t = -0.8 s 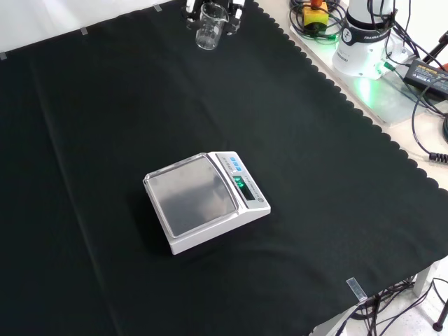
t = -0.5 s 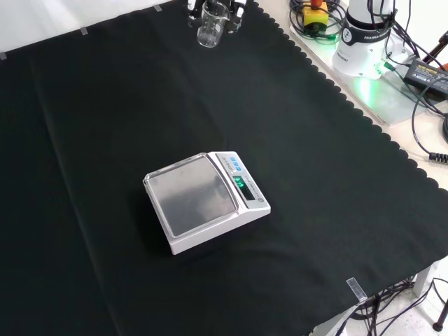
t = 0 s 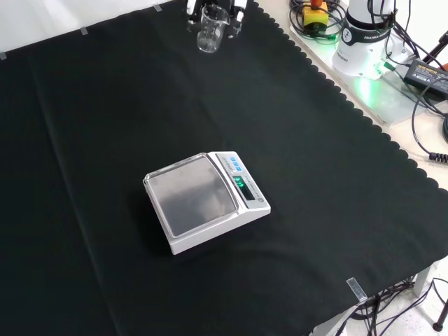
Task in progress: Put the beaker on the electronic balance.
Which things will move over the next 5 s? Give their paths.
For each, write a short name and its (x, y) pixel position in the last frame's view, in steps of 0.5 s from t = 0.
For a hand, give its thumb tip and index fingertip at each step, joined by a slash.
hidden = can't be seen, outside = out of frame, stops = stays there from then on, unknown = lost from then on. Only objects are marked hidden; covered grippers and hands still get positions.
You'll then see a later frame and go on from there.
clear glass beaker: (212, 28) (194, 62) (174, 96) (168, 131) (183, 156) (192, 167) (192, 175) (191, 181) (190, 182) stops
five-fingered robot hand: (232, 33)/(197, 28) (213, 64)/(179, 65) (193, 95)/(160, 102) (187, 128)/(155, 139) (200, 152)/(170, 167) (207, 162)/(179, 180) (207, 168)/(180, 187) (206, 172)/(179, 191) (205, 173)/(177, 192) (205, 168)/(169, 187) (207, 162)/(156, 186)

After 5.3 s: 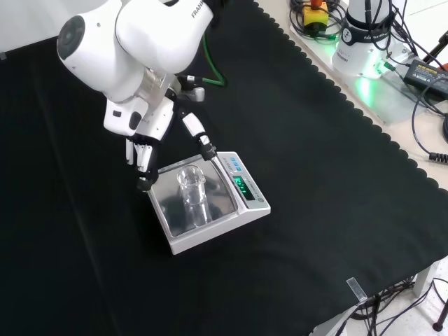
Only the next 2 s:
five-fingered robot hand: (210, 155)/(145, 187) (198, 129)/(134, 158) (186, 60)/(127, 84) (188, 10)/(129, 28) outside

